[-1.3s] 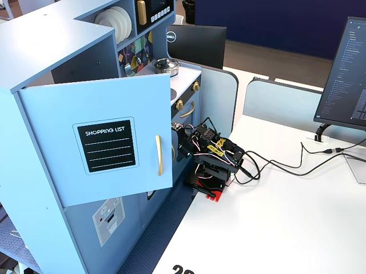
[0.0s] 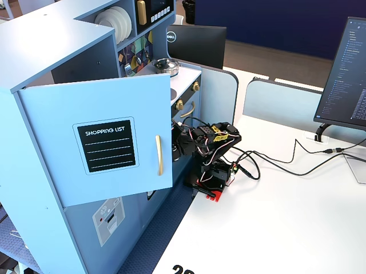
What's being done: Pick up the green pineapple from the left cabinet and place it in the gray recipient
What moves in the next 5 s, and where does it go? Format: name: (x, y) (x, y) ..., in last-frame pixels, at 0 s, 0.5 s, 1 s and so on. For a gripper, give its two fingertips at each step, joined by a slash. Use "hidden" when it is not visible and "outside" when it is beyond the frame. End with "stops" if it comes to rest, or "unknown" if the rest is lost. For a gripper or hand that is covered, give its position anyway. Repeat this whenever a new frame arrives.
green toy pineapple: hidden hidden hidden hidden hidden hidden hidden hidden hidden (153, 78) (130, 84)
black robot gripper: (160, 162)/(160, 159) (149, 149)/(148, 138) (140, 149)/(141, 135) (131, 147)/(133, 134) (122, 147)/(124, 134) (114, 146)/(116, 137) (114, 142)/(115, 135) (137, 130)/(139, 123) (154, 105)/(157, 99) (151, 83)/(156, 78) (127, 89)/(134, 83)

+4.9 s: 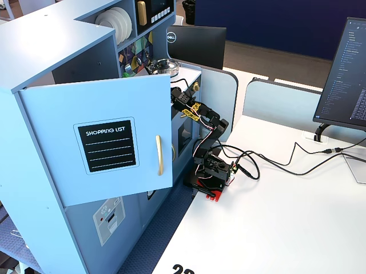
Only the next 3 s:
black robot gripper: (127, 88)/(133, 83) (127, 92)/(136, 84) (143, 100)/(151, 92) (163, 133)/(166, 129) (172, 158)/(173, 156) (177, 163)/(178, 162) (176, 164)/(177, 163)

